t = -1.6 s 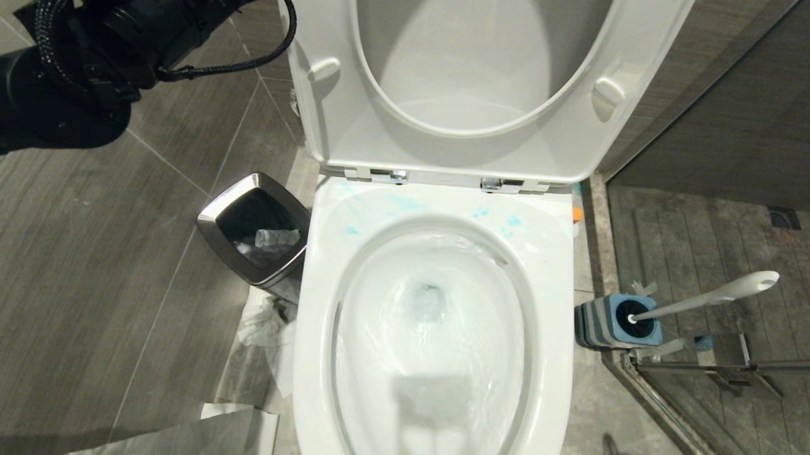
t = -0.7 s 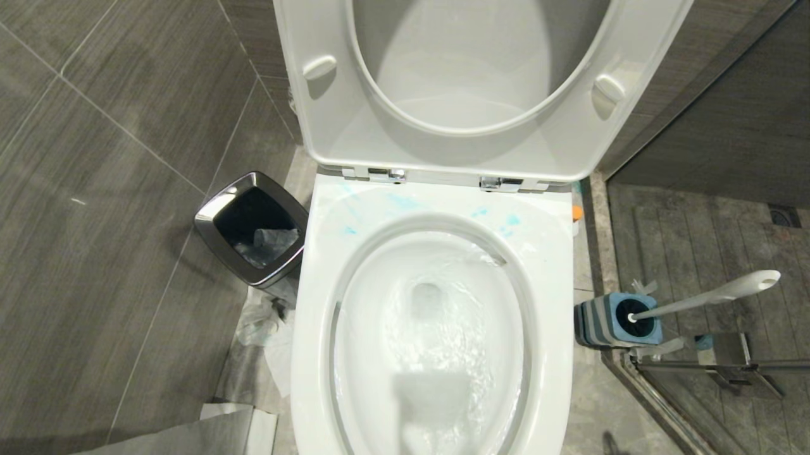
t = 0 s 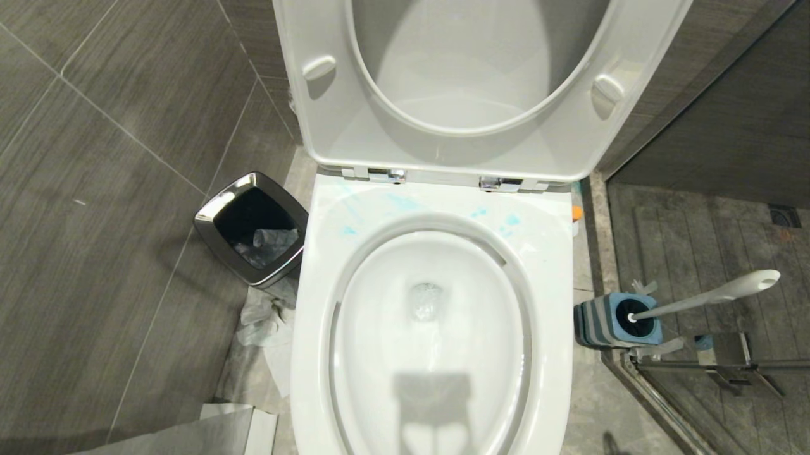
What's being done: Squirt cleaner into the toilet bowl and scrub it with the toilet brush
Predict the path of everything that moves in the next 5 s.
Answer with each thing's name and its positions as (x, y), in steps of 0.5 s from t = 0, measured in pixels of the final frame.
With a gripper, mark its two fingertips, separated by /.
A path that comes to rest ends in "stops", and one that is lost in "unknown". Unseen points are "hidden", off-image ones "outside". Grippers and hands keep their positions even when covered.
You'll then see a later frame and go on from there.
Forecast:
white toilet lid: (478, 51) (478, 51) (478, 51) (478, 51) (478, 51) (478, 51) (480, 52) (482, 54) (485, 57) (486, 59) (487, 71)
white toilet seat: (477, 53) (477, 53) (477, 53) (477, 53) (477, 53) (477, 53) (479, 54) (482, 57) (485, 60) (487, 65) (489, 83)
robot's left gripper: outside outside outside outside outside outside outside outside outside outside (243, 14)/(243, 12)

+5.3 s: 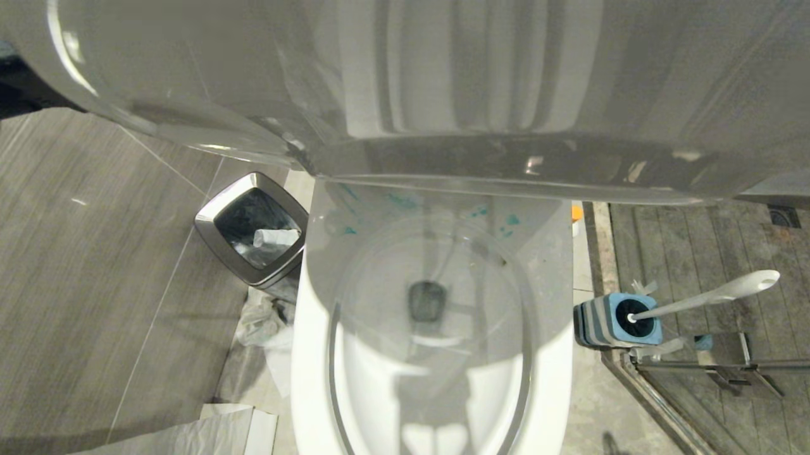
white toilet lid: (487, 82) (493, 74) (479, 113) (463, 155) (452, 188) (452, 198) (452, 208) (450, 243) (446, 307) (445, 326) (445, 340)
white toilet seat: (489, 99) (511, 243) (490, 259) (466, 266) (448, 274) (447, 289) (446, 302) (445, 317) (444, 332) (444, 341) (443, 349)
robot's left gripper: (218, 9)/(219, 7) (195, 1)/outside (181, 6)/(180, 4) (168, 21)/(167, 20) (164, 35)/(164, 34) outside (315, 79)/(316, 79) (337, 189)/(338, 189) (342, 286)/(343, 287) (340, 310)/(341, 311) (351, 308)/(352, 308)

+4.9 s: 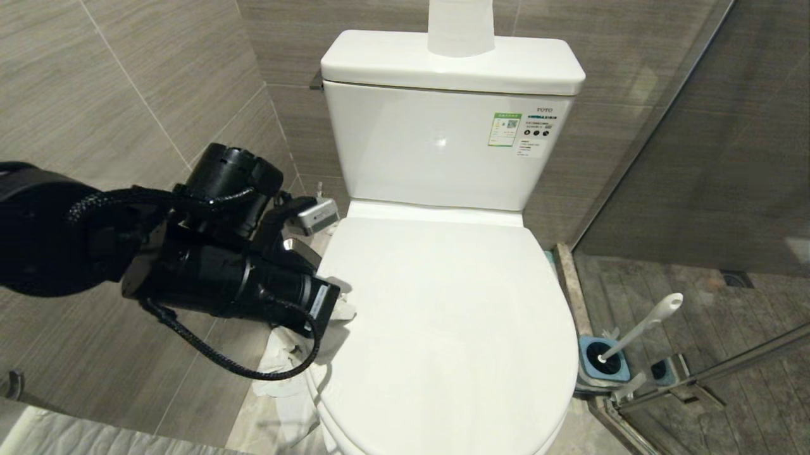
white toilet lid: (445, 339) (443, 345) (440, 350) (437, 350) (434, 349) stops
robot's left gripper: (348, 310)/(350, 311) (356, 307)/(357, 307) (352, 316)/(354, 316) (361, 309)/(362, 309) (366, 318)/(368, 318) (367, 324)/(369, 324) (357, 293)/(358, 293) (298, 269)/(300, 269) (214, 205)/(216, 206) outside outside

